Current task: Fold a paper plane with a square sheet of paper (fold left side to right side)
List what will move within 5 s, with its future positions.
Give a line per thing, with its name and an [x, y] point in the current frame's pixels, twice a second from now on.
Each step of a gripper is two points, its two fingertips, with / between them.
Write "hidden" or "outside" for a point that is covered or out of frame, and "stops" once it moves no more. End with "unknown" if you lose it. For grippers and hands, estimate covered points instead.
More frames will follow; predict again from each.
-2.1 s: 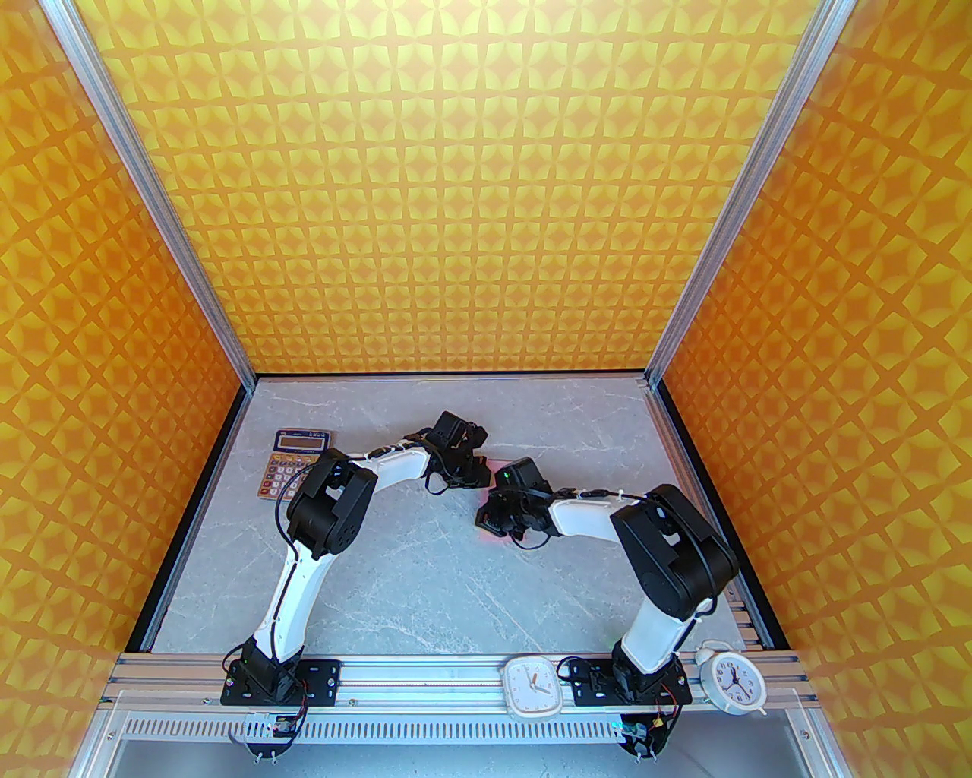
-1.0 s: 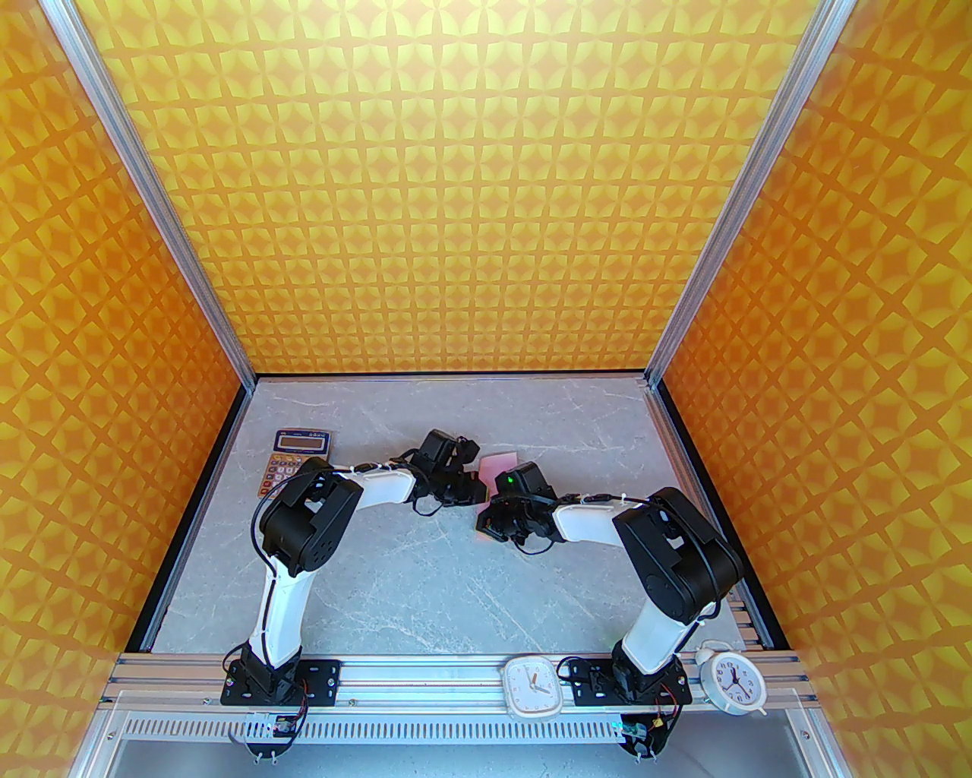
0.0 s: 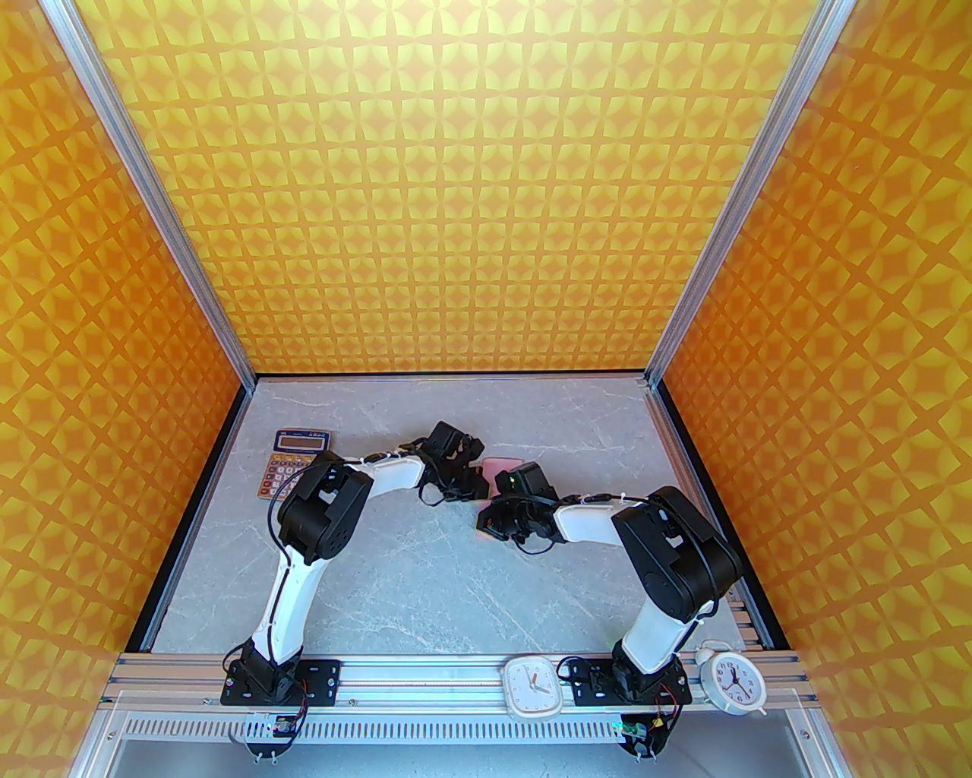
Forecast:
left gripper: [486, 491]/[484, 497] [485, 475]/[484, 481] [483, 459]/[482, 465] [483, 457]/[481, 463] [485, 470]/[484, 476] stops
right gripper: [478, 526]/[480, 532] [478, 526]/[480, 532] [478, 527]/[483, 534] [488, 530]/[496, 540] [508, 533]/[518, 543] [513, 533]/[526, 546] [515, 533]/[531, 548] [515, 532]/[533, 548] [510, 527]/[526, 541] stops

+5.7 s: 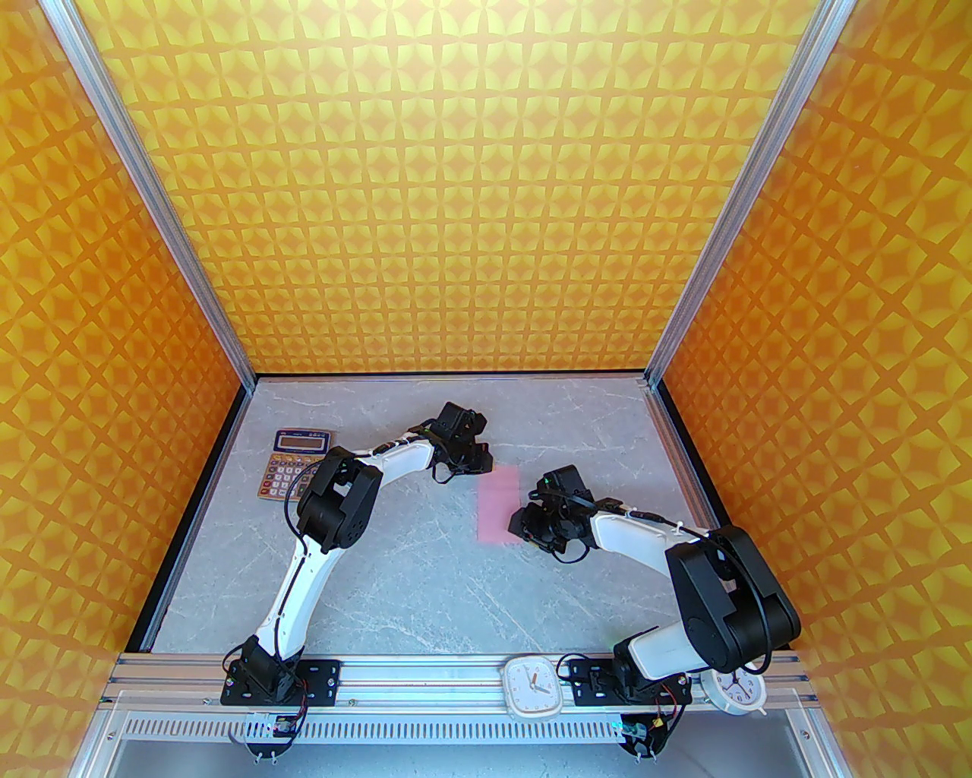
right gripper: [510, 529]/[516, 536] [507, 524]/[512, 532] [503, 520]/[508, 527] [500, 515]/[504, 523] [496, 513]/[500, 520] [492, 511]/[495, 517] [490, 499]/[493, 505] [495, 505]/[498, 512] [494, 504]/[502, 513] [491, 500]/[505, 511] [489, 497]/[507, 511]

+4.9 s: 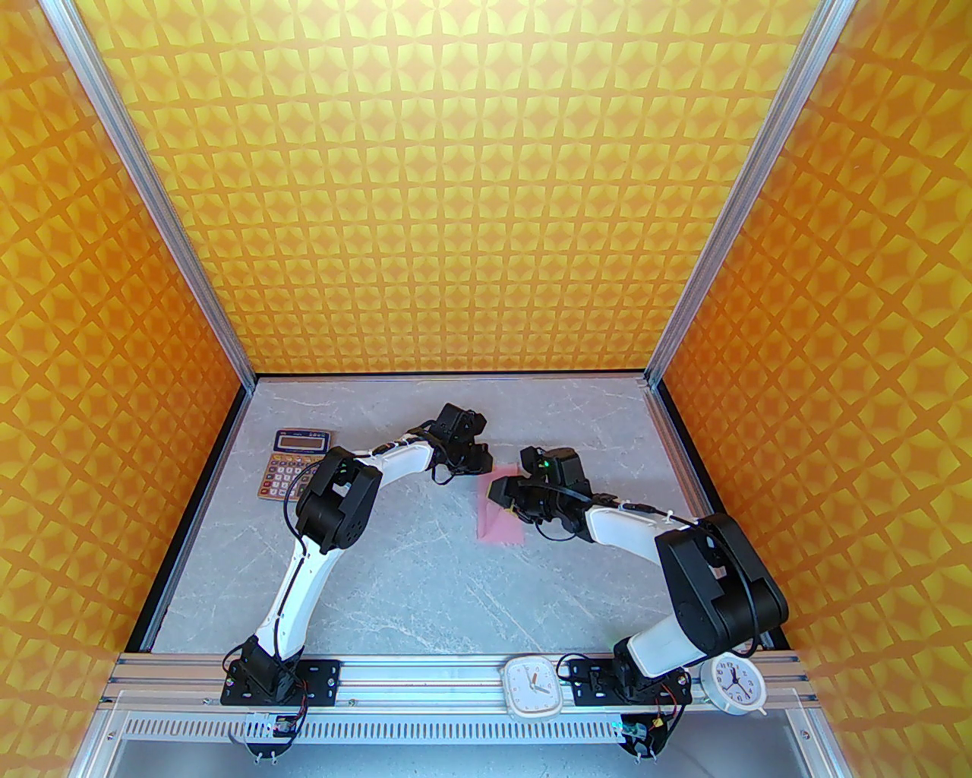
left gripper: [491, 466]/[489, 473] [475, 466]/[474, 473] [474, 481]/[472, 487] [475, 498]/[474, 506] stops
right gripper: [489, 497]/[507, 511] [488, 497]/[506, 512] [488, 497]/[506, 512] [488, 497]/[506, 512] [488, 497]/[506, 512] [488, 497]/[506, 512] [488, 497]/[506, 512] [488, 497]/[506, 512] [489, 500]/[507, 515] [495, 515]/[511, 528] [491, 520]/[508, 533]

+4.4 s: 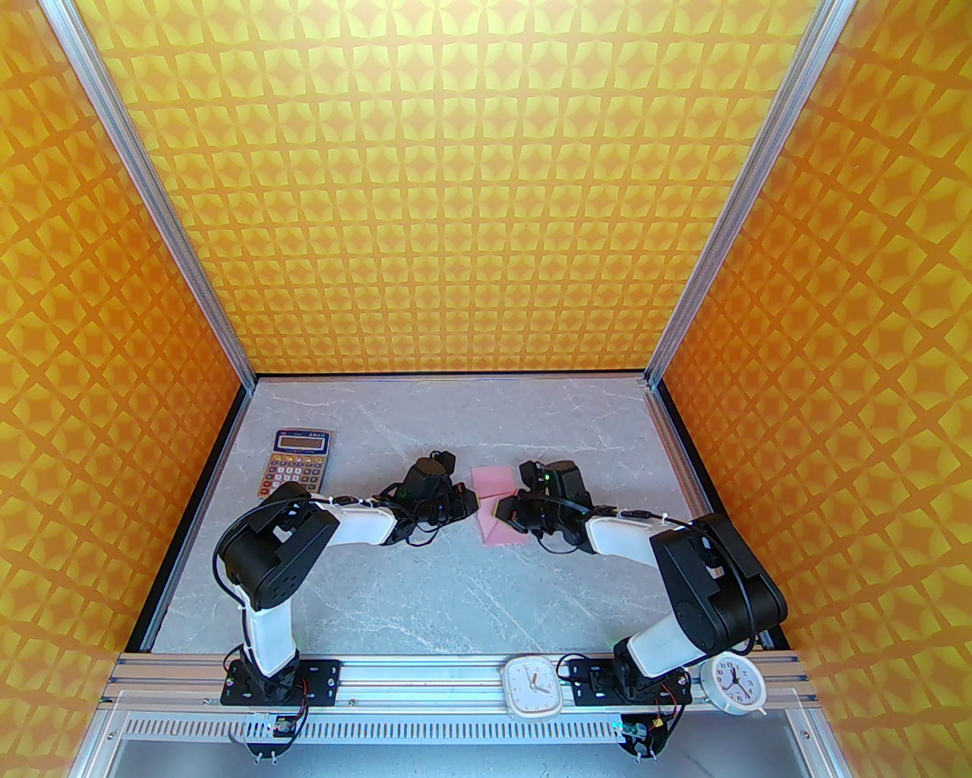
right gripper: [495, 514]/[512, 527] [492, 519]/[509, 532] [489, 525]/[506, 537] [486, 530]/[503, 542] stops

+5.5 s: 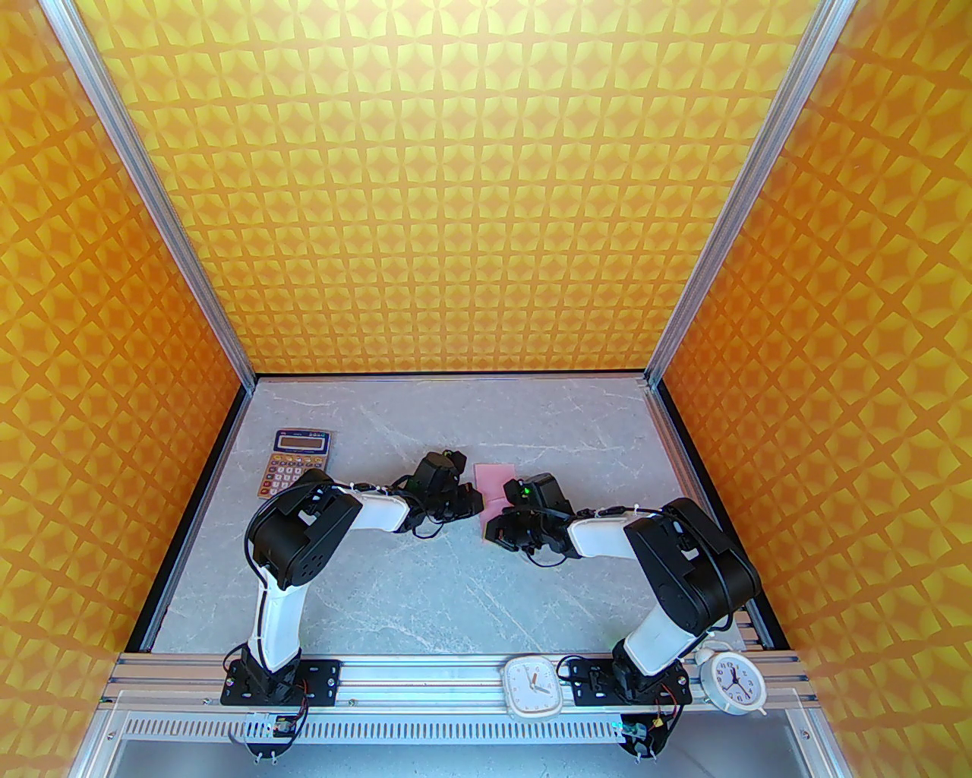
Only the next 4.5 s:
right gripper: [486, 535]/[501, 547] [486, 535]/[501, 547] [486, 535]/[501, 547] [486, 535]/[501, 547] [486, 535]/[501, 547] [486, 535]/[500, 546] [486, 526]/[495, 534] [488, 511]/[493, 518] [493, 509]/[496, 515] [496, 508]/[499, 514]

